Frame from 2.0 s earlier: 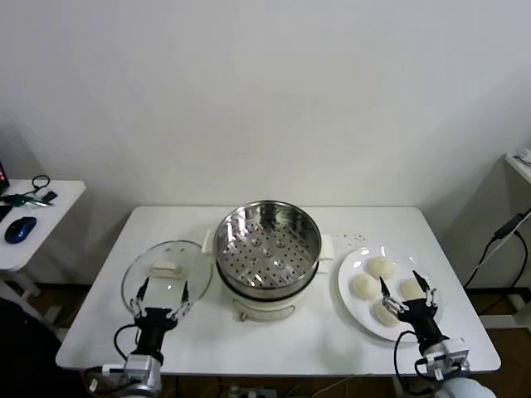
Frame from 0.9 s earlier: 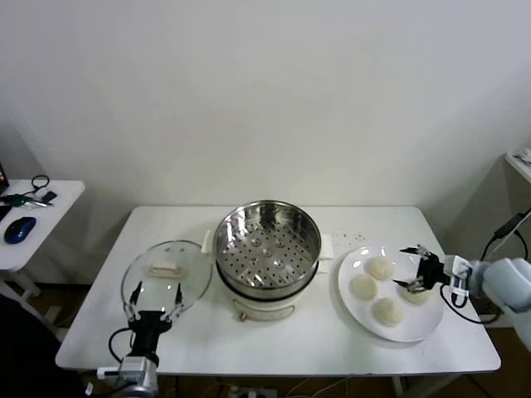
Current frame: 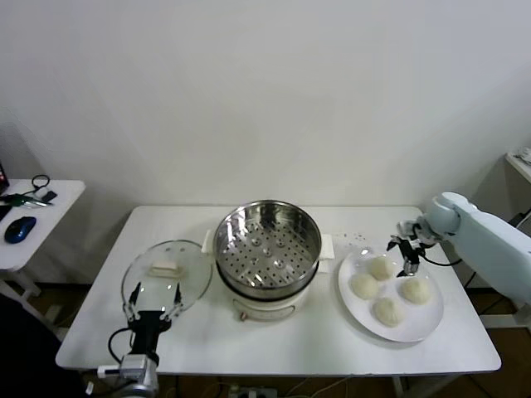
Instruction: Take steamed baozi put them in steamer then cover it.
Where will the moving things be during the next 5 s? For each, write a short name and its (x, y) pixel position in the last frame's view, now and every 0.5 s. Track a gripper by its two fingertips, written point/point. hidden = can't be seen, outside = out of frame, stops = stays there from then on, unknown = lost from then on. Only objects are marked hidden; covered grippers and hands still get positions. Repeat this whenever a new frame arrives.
white baozi: (380, 268) (380, 268) (380, 268) (379, 262) (370, 235) (329, 206) (288, 206) (270, 224) (267, 231) stops
robot's left gripper: (139, 282)/(176, 283) (137, 284)/(174, 285) (136, 286)/(173, 286) (136, 287)/(173, 287) (138, 288)/(175, 289) (140, 293)/(177, 295) (136, 296)/(173, 298) (130, 298)/(168, 299) stops
robot's right gripper: (387, 252)/(396, 278) (380, 255)/(391, 280) (380, 260)/(389, 280) (382, 253)/(392, 273) (363, 208)/(378, 226) (309, 188)/(332, 200) (264, 208)/(289, 212) (258, 227)/(282, 227) (256, 230)/(284, 230) (259, 221)/(288, 222) (283, 196)/(312, 211)

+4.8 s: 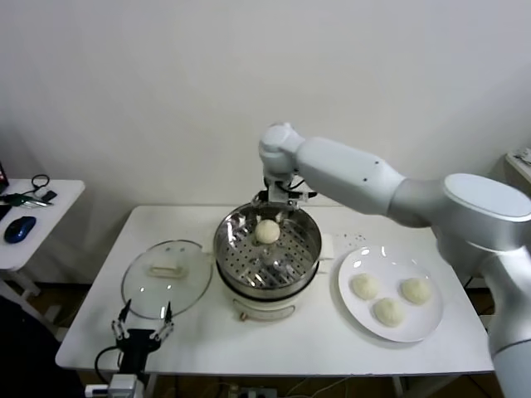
white baozi: (364, 286) (364, 286) (364, 286) (364, 286) (364, 286) (364, 286) (365, 279) (361, 243) (321, 211) (269, 222) (250, 243)
robot's left gripper: (130, 299)/(168, 301) (128, 302)/(166, 304) (124, 305)/(163, 305) (122, 310)/(161, 309) (121, 312)/(160, 312) (122, 315)/(160, 314) (122, 315)/(161, 314) (127, 315)/(166, 315) (136, 313)/(174, 314) stops
robot's right gripper: (268, 207)/(298, 214) (319, 194)/(339, 219) (362, 233)/(373, 262) (371, 263)/(379, 291) (365, 274)/(373, 302) (364, 276)/(371, 301) (365, 270)/(372, 292) (358, 223)/(364, 245) (310, 198)/(314, 222) (260, 219)/(264, 243) (247, 244)/(251, 268)

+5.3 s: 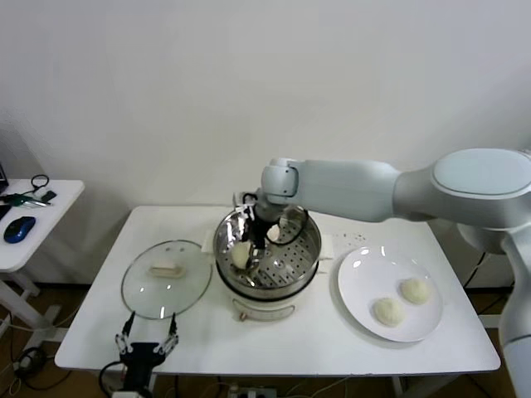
white baozi: (388, 311) (388, 311) (388, 311) (388, 311) (388, 311) (388, 311) (388, 311) (383, 291) (373, 259) (364, 226) (322, 230)
robot's right gripper: (246, 245)/(250, 269) (246, 238)/(251, 266) (271, 225)/(278, 253) (333, 233)/(344, 262) (382, 269)/(393, 300) (395, 293)/(407, 323) (387, 296)/(398, 326) (386, 301)/(397, 327) (382, 283)/(394, 306) (355, 219)/(376, 236) (299, 220)/(326, 228)

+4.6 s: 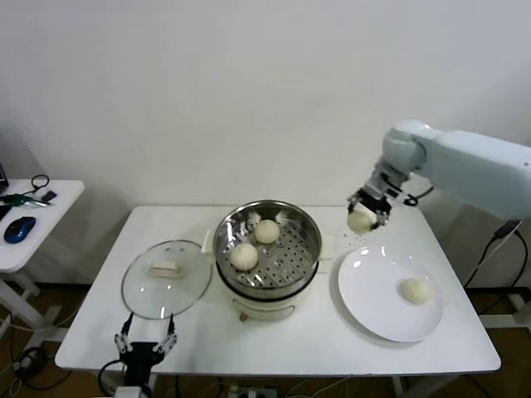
white baozi: (362, 220) (312, 232) (282, 256) (275, 272) stops
robot's right gripper: (344, 212)/(367, 228) (291, 226)/(318, 232) (266, 264)/(294, 262) (261, 278)/(292, 274) (262, 264)/(295, 261) (298, 215)/(328, 232) (370, 219)/(387, 247) (405, 255)/(417, 284) (415, 273)/(426, 301) (416, 279)/(426, 306) (415, 279)/(423, 303)

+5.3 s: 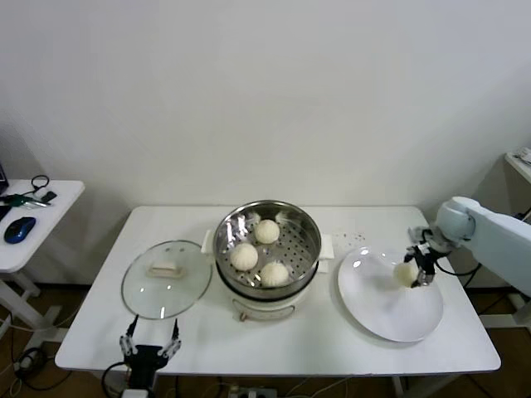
white baozi: (407, 274) (366, 216) (313, 218) (292, 225) (293, 237) (293, 250) stops
robot's left gripper: (137, 314)/(175, 317) (149, 311)/(186, 316) (155, 308)/(191, 314) (149, 304)/(186, 310) (151, 301)/(187, 307) (151, 299)/(187, 304) (149, 296)/(186, 301) (144, 291)/(182, 296) (144, 286)/(182, 292) (141, 281)/(178, 291) (151, 268)/(173, 288)
robot's right gripper: (405, 262)/(412, 285) (362, 205)/(367, 228) (306, 203)/(310, 227) (293, 222)/(298, 245) (296, 237)/(301, 260) (295, 235)/(300, 262) (292, 218)/(296, 245) (303, 197)/(299, 226) (334, 186)/(316, 210) (373, 200)/(346, 214) (400, 228)/(370, 235)

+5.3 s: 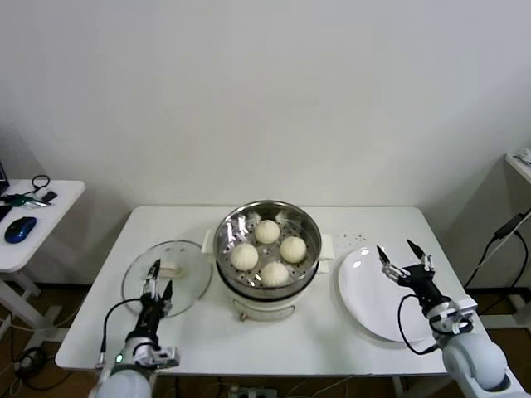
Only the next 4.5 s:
glass lid with white handle: (167, 279) (167, 279) (167, 279) (167, 278) (165, 277) (161, 274) (145, 266) (129, 258) (168, 240) (224, 233)
robot's left gripper: (160, 260)/(172, 280) (165, 253)/(168, 272) (164, 247)/(164, 266) (165, 241)/(167, 259) (166, 246)/(167, 254) (162, 248)/(162, 250) (144, 239)/(145, 241) (125, 228)/(126, 230) (163, 207)/(164, 209) (221, 199)/(221, 201)
robot's right gripper: (409, 243)/(378, 248) (409, 251)/(379, 256) (406, 252)/(376, 258) (401, 256)/(371, 263) (397, 255)/(368, 263) (398, 254)/(368, 262) (403, 249)/(373, 258) (401, 245)/(371, 254) (394, 240)/(365, 250) (402, 241)/(372, 249)

